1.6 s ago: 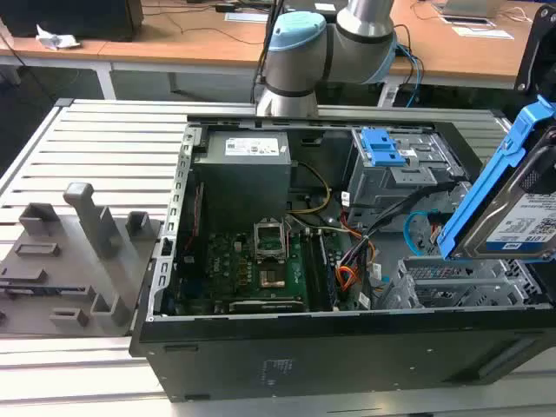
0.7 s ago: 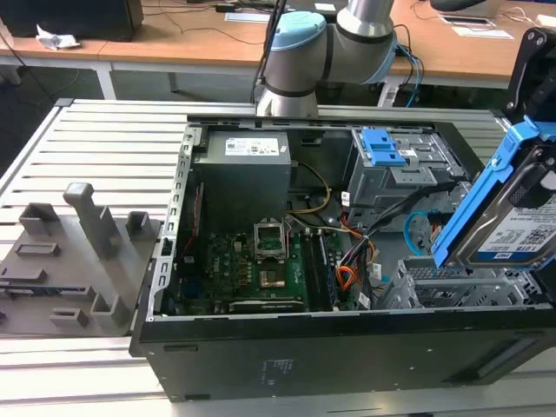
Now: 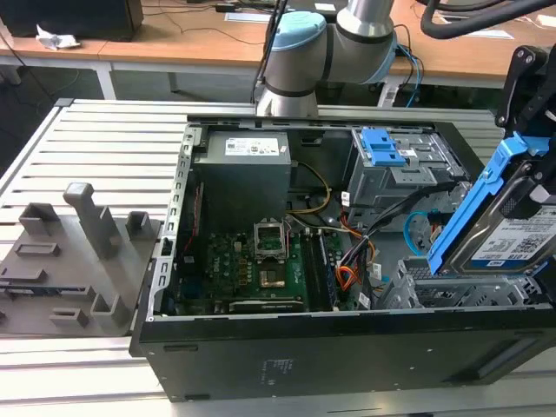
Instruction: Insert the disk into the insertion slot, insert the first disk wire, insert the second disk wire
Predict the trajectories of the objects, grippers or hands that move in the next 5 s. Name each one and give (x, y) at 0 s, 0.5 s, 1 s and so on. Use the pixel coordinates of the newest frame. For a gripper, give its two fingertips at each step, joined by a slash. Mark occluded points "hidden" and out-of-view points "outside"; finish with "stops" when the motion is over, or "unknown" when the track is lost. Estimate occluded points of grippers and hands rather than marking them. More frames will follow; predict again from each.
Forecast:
hard disk in blue caddy: (507, 216) (499, 220) (491, 224) (486, 227) (480, 231) (476, 235) (471, 242) (455, 269) (448, 280) stops
gripper: (496, 188)/(512, 211) (480, 200)/(495, 223) (472, 193)/(486, 215) (467, 198)/(480, 220) (460, 208)/(473, 230) (456, 214)/(468, 236) (455, 216)/(467, 238) (454, 213)/(468, 241) (454, 214)/(468, 240) (459, 225)/(462, 230) (460, 227)/(460, 227)

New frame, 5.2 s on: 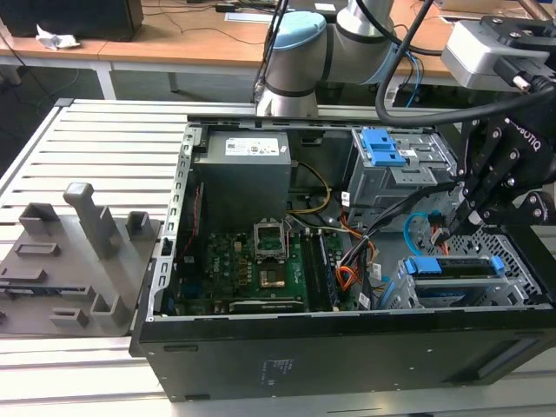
gripper: (460, 227)/(460, 228) (461, 227)/(461, 228) (462, 230)/(462, 231) (457, 239)/(457, 240) (455, 246)/(455, 246) (465, 248)/(465, 249) (465, 250)/(465, 251) (465, 250)/(465, 251) (465, 251)/(465, 251) (461, 243)/(469, 259) (458, 228)/(465, 242)

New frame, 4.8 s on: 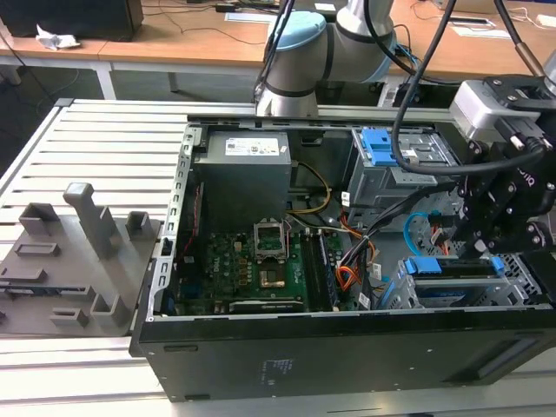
red and orange power cable: (440, 238) (440, 238) (440, 238) (440, 238) (439, 238) (439, 238) (440, 238) (442, 238) (445, 239) (449, 240) (451, 243)
gripper: (460, 236)/(468, 251) (452, 217)/(459, 231) (446, 204)/(452, 217) (446, 209)/(453, 221) (446, 212)/(453, 224) (449, 216)/(451, 220) (456, 216)/(458, 220) (457, 217)/(459, 222) (462, 226)/(464, 231) (467, 235)/(469, 239) (468, 240)/(470, 245)

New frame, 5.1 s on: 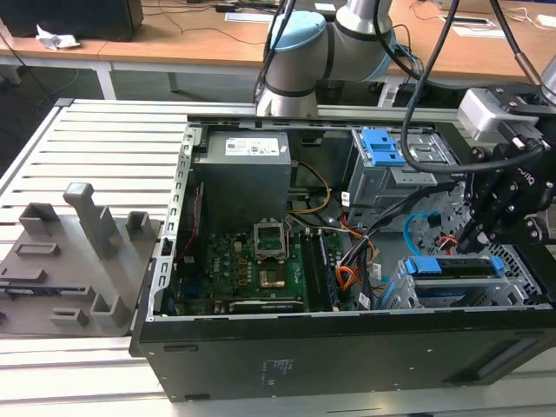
gripper: (468, 240)/(471, 245) (475, 248)/(478, 253) (474, 250)/(477, 255) (473, 248)/(476, 253) (475, 249)/(477, 254) (474, 250)/(477, 255) (474, 252)/(477, 257) (474, 252)/(477, 257) (472, 250)/(478, 260) (483, 236)/(489, 247) (490, 226)/(497, 237)

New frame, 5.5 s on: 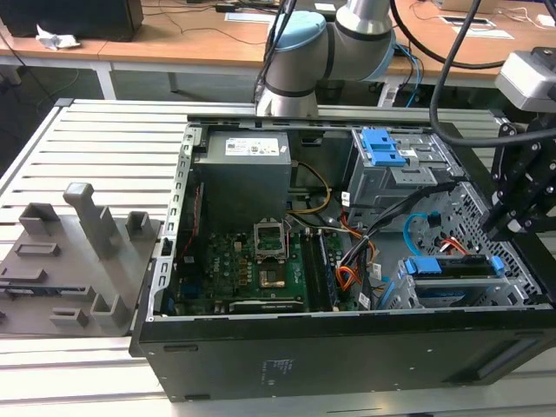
gripper: (492, 224)/(499, 235) (494, 227)/(497, 231) (495, 229)/(496, 229) (495, 229)/(495, 229) (484, 229)/(484, 229) (473, 230)/(474, 230) (469, 230)/(470, 231) (469, 230)/(469, 231) (469, 230)/(469, 231) (467, 228)/(471, 234) (463, 220)/(474, 239)

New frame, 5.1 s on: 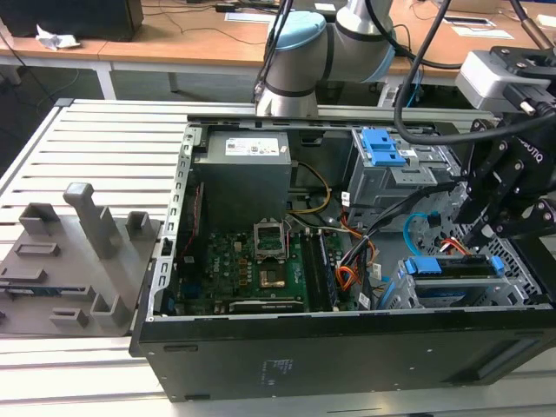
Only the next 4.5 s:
blue SATA cable: (420, 229) (420, 229) (420, 229) (420, 229) (420, 229) (420, 229) (420, 230) (421, 232) (422, 235) (428, 239)
gripper: (462, 219)/(473, 238) (455, 207)/(465, 225) (453, 206)/(465, 224) (439, 201)/(451, 218) (424, 207)/(435, 223) (421, 211)/(433, 227) (422, 212)/(434, 228) (427, 218)/(429, 222) (431, 228)/(434, 232) (441, 247)/(444, 251)

